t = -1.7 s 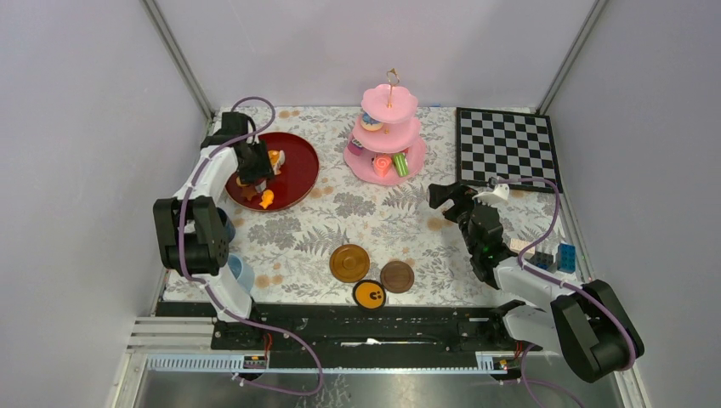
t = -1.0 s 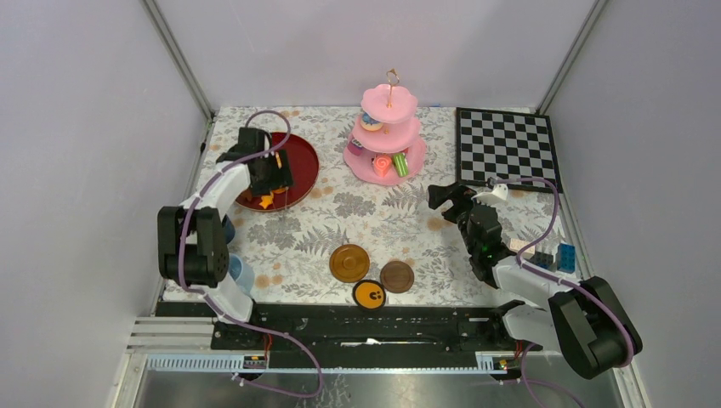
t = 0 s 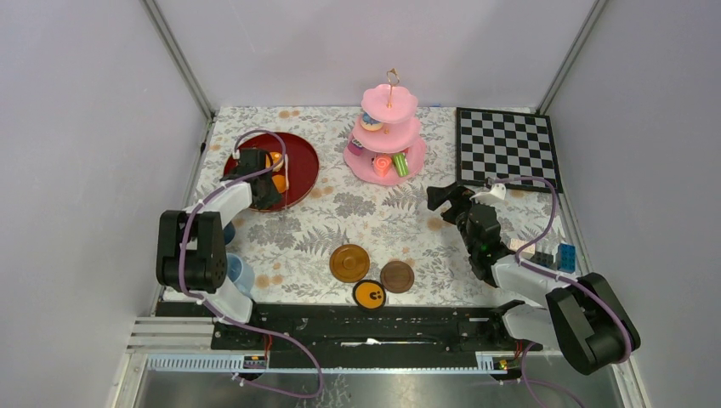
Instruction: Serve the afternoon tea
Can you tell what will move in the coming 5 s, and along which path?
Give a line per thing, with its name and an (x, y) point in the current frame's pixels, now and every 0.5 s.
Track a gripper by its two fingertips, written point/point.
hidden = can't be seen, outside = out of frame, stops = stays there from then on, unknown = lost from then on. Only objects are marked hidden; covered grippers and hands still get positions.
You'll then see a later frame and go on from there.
white cat-paw tongs: (278, 178) (278, 178) (278, 178) (277, 177) (277, 171) (296, 162) (306, 166) (306, 167) (310, 169) (325, 167) (335, 170)
robot's left gripper: (272, 204)/(277, 201) (273, 193)/(273, 193) (272, 191)/(272, 191) (269, 189)/(269, 189) (261, 177)/(261, 177) (280, 178)/(280, 178) (290, 185)/(290, 185) (293, 184)/(293, 184) (298, 185)/(298, 185) (301, 183)/(301, 183) (292, 184)/(325, 191)
robot's right gripper: (429, 187)/(451, 197) (428, 187)/(450, 197) (403, 177)/(424, 186) (315, 183)/(332, 199) (300, 193)/(316, 207) (308, 186)/(320, 201) (312, 179)/(318, 190) (312, 177)/(317, 188) (317, 173)/(321, 184) (324, 180)/(324, 181) (330, 185)/(330, 185)

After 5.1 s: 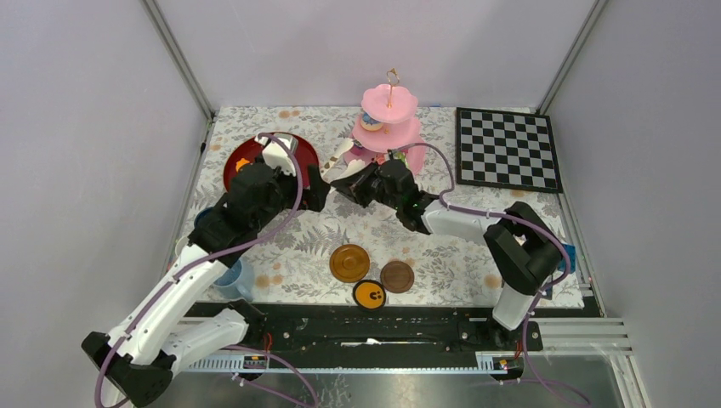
white cat-paw tongs: (336, 168) (352, 172) (366, 177) (364, 180) (361, 180) (359, 180) (358, 180) (357, 181) (355, 181) (346, 176) (304, 165)
robot's left gripper: (296, 178)/(329, 185) (320, 193)/(335, 197) (348, 205)/(349, 218) (349, 199)/(354, 206) (357, 200)/(359, 206) (355, 199)/(354, 201) (354, 196)/(353, 197) (354, 196)/(353, 197) (354, 196)/(353, 196) (346, 195)/(348, 195) (296, 170)/(305, 166)
robot's right gripper: (332, 184)/(332, 184) (361, 173)/(361, 173) (361, 174)/(361, 174) (360, 175)/(360, 175) (355, 176)/(355, 176) (355, 174)/(355, 174) (353, 173)/(353, 173) (352, 174)/(352, 174) (351, 176)/(350, 176) (358, 177)/(354, 176) (369, 187)/(373, 185)

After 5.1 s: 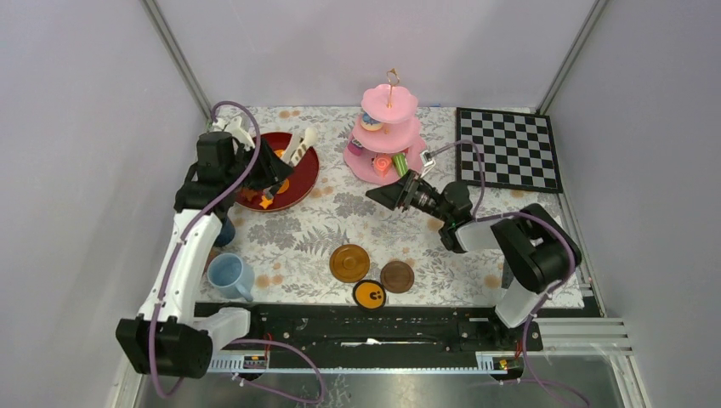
white cat-paw tongs: (290, 161) (270, 172) (254, 162) (255, 174) (256, 176) (257, 177) (259, 178) (263, 177) stops
robot's left gripper: (282, 173)/(293, 169) (262, 183)/(273, 180) (249, 171)/(259, 166) (252, 186)/(258, 177) (255, 187)/(259, 177) (256, 188)/(260, 178) (260, 191)/(263, 182) (263, 191)/(267, 181) (266, 191)/(269, 182) stops
robot's right gripper: (366, 192)/(372, 190) (369, 203)/(378, 203) stops

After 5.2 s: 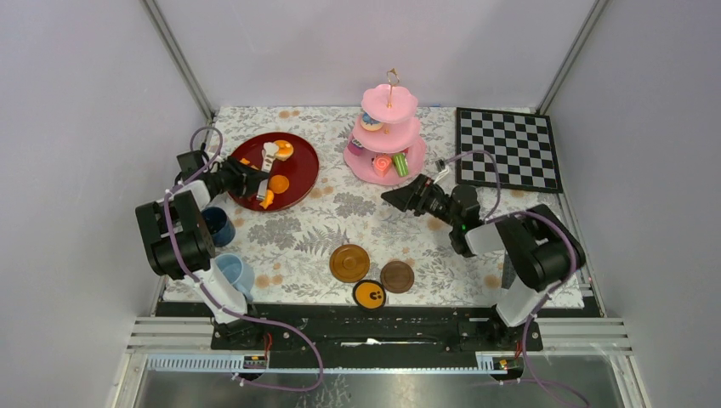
white cat-paw tongs: (266, 171) (265, 167) (264, 161) (312, 168) (355, 172) (370, 166) (377, 156) (380, 158) (382, 160) (379, 158) (343, 163)
glossy orange-topped bun: (283, 149) (280, 142) (279, 132) (337, 138) (380, 144) (394, 141) (399, 128) (398, 134) stops
robot's left gripper: (268, 181)/(270, 174) (267, 176)/(268, 170) (266, 171)/(267, 164) (311, 181)/(313, 175) (357, 183)/(358, 177) (371, 178)/(372, 171) (381, 166)/(382, 160) (383, 170)/(385, 163) (383, 176)/(386, 168) (381, 173)/(385, 164) (347, 177)/(352, 168)
robot's right gripper: (382, 194)/(393, 196) (399, 193)/(420, 196) (416, 190)/(440, 195) (439, 184)/(464, 193) (452, 182)/(477, 192) (452, 185)/(476, 195) stops

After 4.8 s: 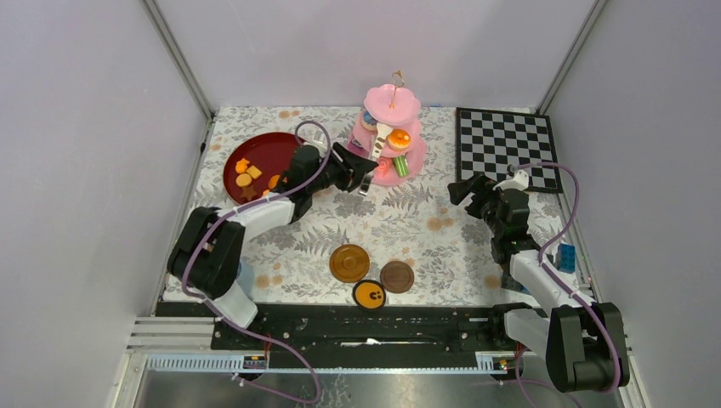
white cat-paw tongs: (375, 158) (308, 168) (274, 180) (270, 181) (269, 183) (272, 186) (273, 188) (273, 186) (302, 168) (343, 156) (359, 154)
round orange cookie: (279, 184) hidden (279, 184) (279, 184) (280, 184) (280, 184) (279, 183) (280, 179) (315, 154) (360, 138) (376, 140)
robot's left gripper: (373, 173)/(377, 164) (303, 181)/(310, 173) (267, 190)/(278, 187) (258, 191)/(269, 188) (260, 192)/(272, 189) (262, 196)/(274, 194) (263, 198)/(277, 196) (268, 199)/(275, 198) (289, 174)/(295, 173) (344, 163)/(350, 162) (357, 160)/(363, 159)

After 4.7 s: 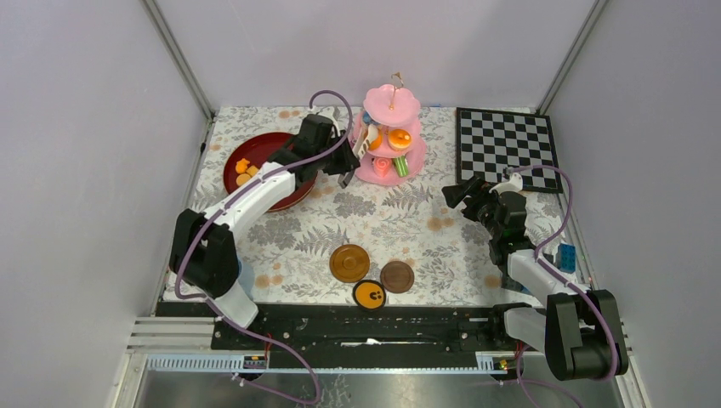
white cat-paw tongs: (357, 156) (360, 153) (363, 150) (367, 153) (373, 157) (373, 159) (372, 160) (369, 164) (358, 172) (344, 180) hidden
robot's left gripper: (353, 165)/(359, 164) (357, 161)/(365, 159) (355, 159)/(366, 157) (350, 159)/(363, 157) (342, 152)/(356, 150) (336, 177)/(355, 177) (345, 189)/(361, 190) (349, 195)/(352, 195) (347, 193)/(347, 193) (329, 215)/(329, 215) (326, 219)/(330, 219)

